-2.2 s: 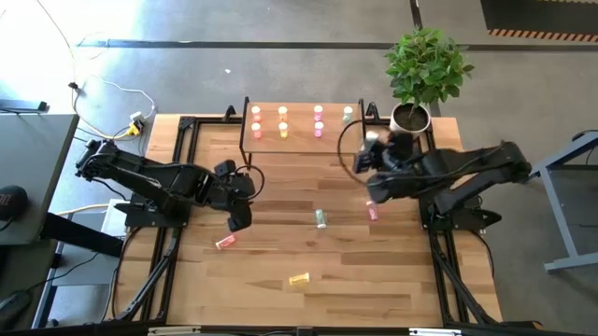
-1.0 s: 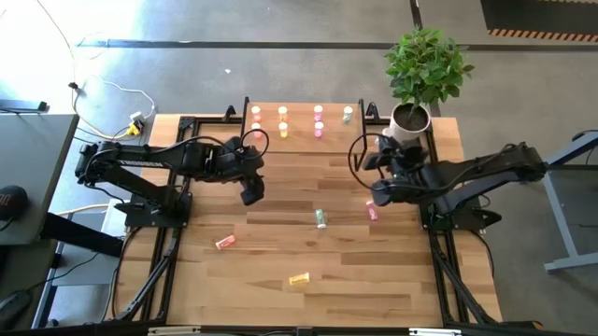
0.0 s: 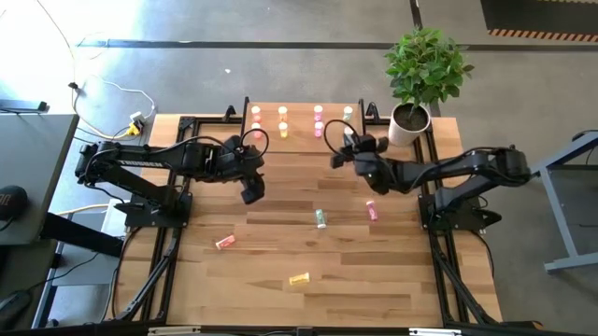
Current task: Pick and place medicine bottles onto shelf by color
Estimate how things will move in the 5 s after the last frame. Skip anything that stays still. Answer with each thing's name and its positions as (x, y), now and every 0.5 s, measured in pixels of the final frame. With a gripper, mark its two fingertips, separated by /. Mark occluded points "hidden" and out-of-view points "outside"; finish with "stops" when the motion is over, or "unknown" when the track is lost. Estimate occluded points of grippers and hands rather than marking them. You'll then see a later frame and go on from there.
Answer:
robot's left gripper: (259, 162)/(264, 174) (258, 160)/(263, 172) (258, 160)/(263, 172) (258, 160)/(263, 172) (258, 160)/(263, 172) (258, 161)/(263, 172) (258, 161)/(263, 173) (258, 161)/(263, 173) (258, 161)/(263, 173) (260, 170)/(264, 182) (262, 186)/(264, 198)
robot's right gripper: (344, 135)/(348, 134) (345, 129)/(349, 128) (345, 129)/(349, 128) (343, 130)/(350, 128) (342, 131)/(350, 129) (342, 132)/(350, 130) (342, 128)/(350, 125) (343, 126)/(351, 124) (345, 123)/(353, 120) (343, 129)/(350, 126) (335, 165)/(339, 159)

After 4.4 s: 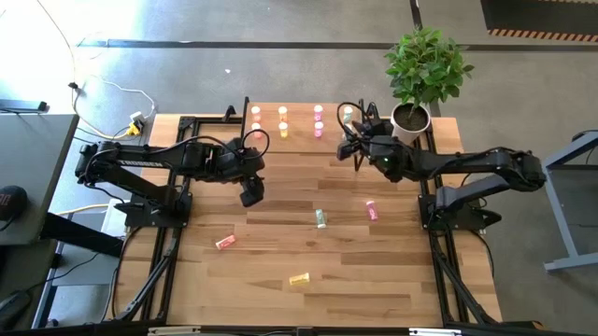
red medicine bottle: (225, 242) (225, 242) (225, 242) (225, 242) hidden hidden hidden (222, 241) (231, 251) (267, 251) (292, 229)
robot's left gripper: (260, 167)/(264, 179) (262, 183)/(264, 194) (257, 197)/(259, 208) (239, 209)/(243, 221) (233, 220)/(238, 231) (224, 231)/(230, 240) (225, 233)/(231, 242) (224, 236)/(229, 244) (233, 248)/(236, 251) (279, 252)/(282, 251) (301, 226)/(303, 221)
robot's right gripper: (344, 125)/(351, 122) (336, 157)/(341, 151) (340, 174)/(345, 167) (355, 181)/(360, 175) (357, 189)/(361, 182) (356, 185)/(361, 178) (356, 177)/(361, 170) (356, 176)/(361, 169) (354, 175)/(359, 169) (347, 203)/(346, 194) (335, 205)/(331, 191)

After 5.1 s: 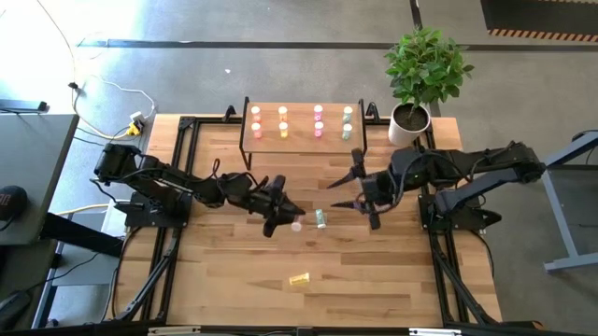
red medicine bottle: (296, 223) (299, 218) (301, 216) (300, 216) (300, 217) (300, 217) (300, 217) (299, 218) (294, 198) (296, 166) (285, 143)
robot's left gripper: (304, 220)/(305, 215) (306, 210)/(307, 205) (306, 210)/(307, 205) (306, 210)/(307, 205) (306, 210)/(307, 205) (306, 209)/(307, 205) (306, 207)/(308, 200) (307, 189)/(308, 188) (306, 177)/(305, 179) (291, 157)/(291, 164) (259, 145)/(262, 156)
robot's right gripper: (332, 206)/(328, 190) (313, 224)/(307, 212) (303, 224)/(297, 213) (302, 220)/(297, 211) (301, 218)/(298, 213) (301, 218)/(298, 213) (300, 218)/(298, 213) (299, 219)/(297, 214) (294, 200)/(294, 194) (293, 168)/(297, 162) (292, 135)/(296, 129)

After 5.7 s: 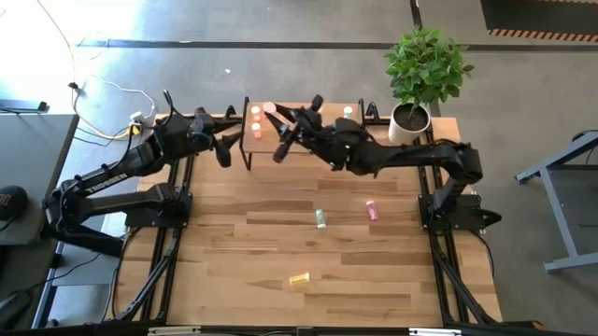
red medicine bottle: (270, 111) (262, 125) (255, 139) (254, 144) (255, 142) stops
robot's right gripper: (267, 112)/(271, 107) (254, 132)/(257, 127) (251, 140)/(254, 136) (252, 143)/(255, 139) (253, 140)/(256, 136) (253, 141)/(256, 137) (253, 141)/(257, 135) (253, 141)/(257, 135) (253, 140)/(258, 133) (253, 142)/(258, 134) (263, 160)/(268, 153)

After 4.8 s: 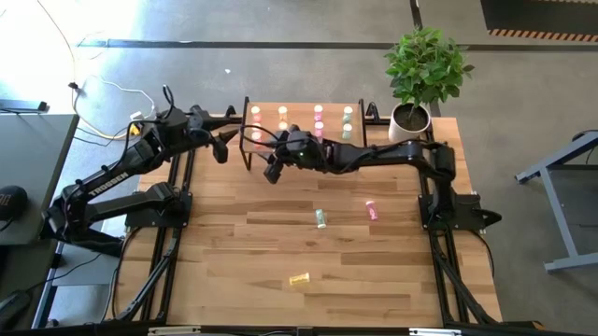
robot's left gripper: (233, 121)/(239, 130) (239, 130)/(244, 140) (245, 144)/(249, 155) (249, 153)/(251, 165) (250, 150)/(253, 161) (248, 147)/(253, 157) (248, 148)/(253, 156) (250, 150)/(255, 157) (253, 155)/(258, 163) stops
robot's right gripper: (258, 153)/(263, 145) (274, 170)/(280, 162) (303, 191)/(310, 184) (335, 200)/(341, 192) (361, 197)/(367, 189) (381, 200)/(388, 194) (378, 200)/(387, 195) (369, 197)/(378, 192) (366, 206)/(376, 201) stops

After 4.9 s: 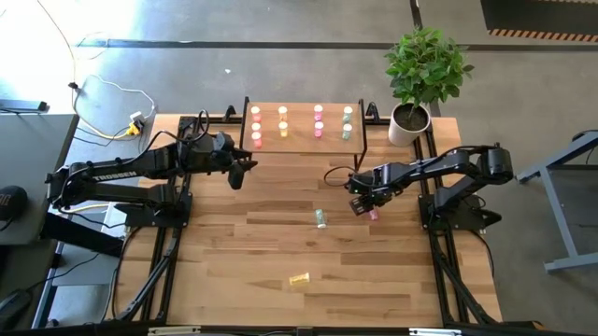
pink medicine bottle: (372, 211) (373, 213) hidden hidden (341, 156) (331, 154) (325, 148) (321, 143) stops
robot's right gripper: (366, 207)/(374, 203) (367, 208)/(373, 205) (351, 203)/(356, 200) (335, 170)/(338, 167) (338, 151)/(344, 146) (326, 152)/(333, 147) (317, 143)/(324, 139) (314, 139)/(320, 134) stops

